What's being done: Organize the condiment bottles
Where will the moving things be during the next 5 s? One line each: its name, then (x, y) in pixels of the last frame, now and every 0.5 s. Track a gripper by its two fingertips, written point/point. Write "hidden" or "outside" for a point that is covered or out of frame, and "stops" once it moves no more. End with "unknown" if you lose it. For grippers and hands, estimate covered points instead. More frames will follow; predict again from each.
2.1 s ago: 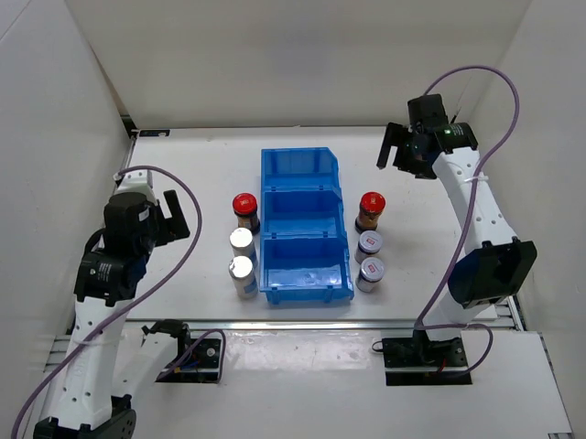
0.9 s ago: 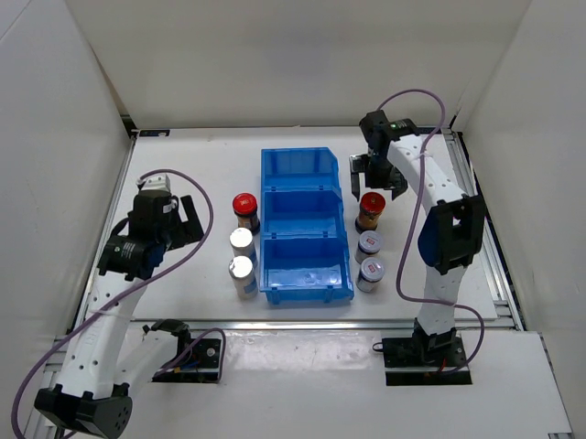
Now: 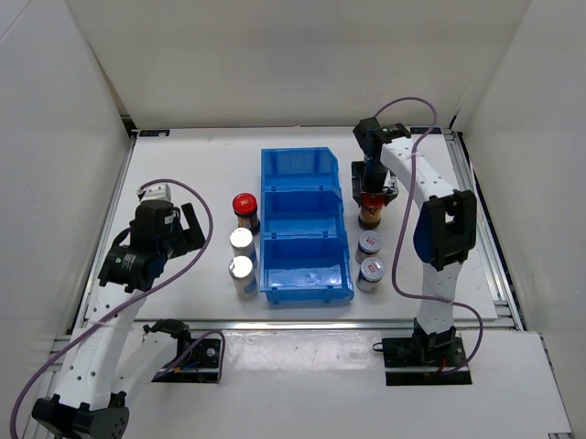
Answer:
red-lidded sauce jar: (371, 209) (338, 177) (330, 204) (321, 210) stops
red-lidded sauce jar: (246, 214) (245, 214) (245, 214) (245, 214) (245, 214) (245, 214) (245, 214) (245, 214) (245, 213) (259, 185) (277, 165)
robot's left gripper: (168, 243)/(200, 234) (167, 243)/(200, 234) (163, 241)/(196, 233) (164, 240)/(198, 232) (168, 240)/(201, 232) (178, 231)/(210, 223) (211, 202)/(242, 202) (229, 200)/(257, 200) (234, 201)/(256, 200) (223, 174)/(248, 175) (268, 148)/(295, 151)
robot's right gripper: (361, 205)/(385, 204) (324, 175)/(348, 170) (319, 202)/(343, 196) (311, 208)/(333, 203) (310, 213)/(334, 208) (309, 202)/(341, 197) (325, 177)/(360, 174) (342, 180)/(377, 177) (346, 179)/(381, 177) (347, 179)/(382, 176) (368, 184)/(402, 189)

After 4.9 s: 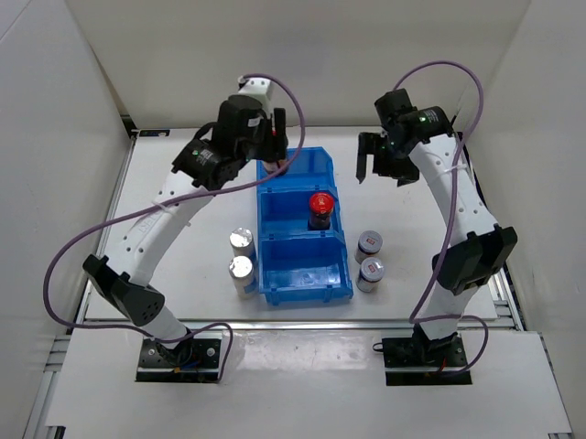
red-lidded sauce jar: (275, 154) (285, 207) (287, 217) stops
small white-lidded jar: (368, 247) (368, 247) (368, 247) (368, 247) (367, 233) (364, 200) (341, 182) (322, 173) (322, 175) (311, 171) (310, 170)
robot's left gripper: (259, 139)/(286, 141) (275, 189)/(299, 191) (279, 204)/(302, 206) (266, 193)/(296, 196) (194, 174)/(227, 170) (181, 205)/(214, 199) (177, 215)/(210, 211) (176, 216)/(209, 213) (177, 217)/(210, 215) stops
robot's right gripper: (362, 181)/(397, 184) (368, 195)/(402, 201) (362, 213)/(395, 218) (361, 235)/(393, 239) (359, 246)/(381, 248) (355, 206)/(377, 207) (331, 170)/(351, 172) (314, 173)/(332, 174) (315, 176)/(333, 178) (308, 159)/(334, 162) (356, 173)/(390, 180)

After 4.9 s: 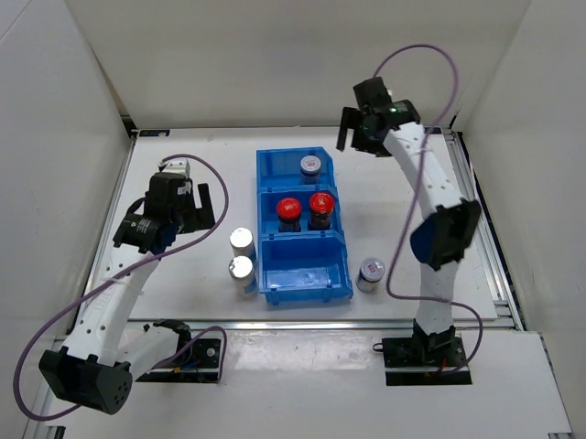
small white-lidded jar: (370, 274) (370, 274) (370, 274) (369, 271) (366, 251) (358, 193) (320, 165) (296, 172) (291, 176) (283, 175) (281, 175)
robot's left gripper: (177, 220)/(210, 216) (187, 233)/(219, 229) (192, 238)/(224, 236) (188, 236)/(221, 235) (187, 236)/(220, 234) (186, 235)/(219, 234) (182, 234)/(216, 233) (183, 237)/(216, 237) (180, 233)/(214, 235) (180, 233)/(214, 237) (201, 223)/(234, 227)
robot's right gripper: (344, 150)/(375, 155) (353, 265)/(387, 266) (352, 269)/(385, 270) (358, 269)/(380, 271) (356, 248)/(379, 251) (353, 190)/(376, 193) (311, 153)/(331, 154) (287, 163)/(305, 160) (284, 166)/(301, 164) (275, 160)/(300, 158) (282, 131)/(310, 130)

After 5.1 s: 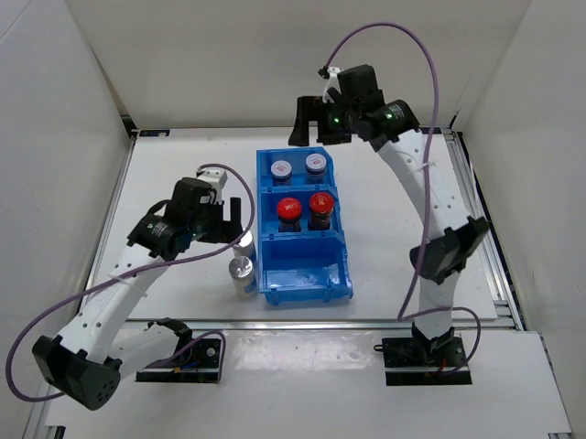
silver-capped white shaker: (244, 249) (244, 249) (240, 235) (249, 170) (316, 222) (320, 255) (319, 262) stops
silver-capped white shaker: (244, 277) (244, 277) (244, 277) (244, 277) (244, 277) (244, 277) (244, 277) (244, 277) (244, 277) hidden (288, 216)
robot's left gripper: (210, 228)/(242, 231) (230, 230)/(258, 233) (234, 226)/(254, 227) (237, 154)/(261, 157) (314, 197)/(332, 210) (326, 246)/(341, 260) (315, 230)/(339, 250) (236, 224)/(270, 233) (229, 270)/(259, 274) (229, 224)/(253, 226) (276, 214)/(299, 224)
robot's right gripper: (289, 141)/(318, 139) (314, 163)/(344, 160) (317, 168)/(346, 166) (324, 169)/(354, 167) (381, 164)/(416, 172) (398, 174)/(433, 186) (400, 176)/(436, 189) (396, 179)/(431, 191) (391, 180)/(426, 192) stops

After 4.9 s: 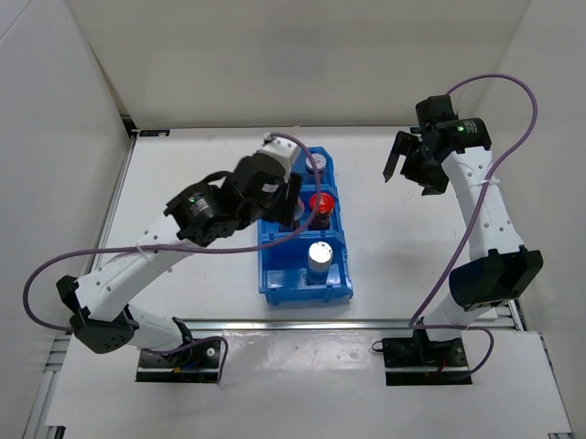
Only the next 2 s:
silver-capped white shaker: (289, 204) (283, 259) stops
robot's left gripper: (271, 196)/(296, 205) (270, 251)/(291, 261) (274, 250)/(303, 263) (265, 210)/(297, 221) (153, 164)/(191, 159)

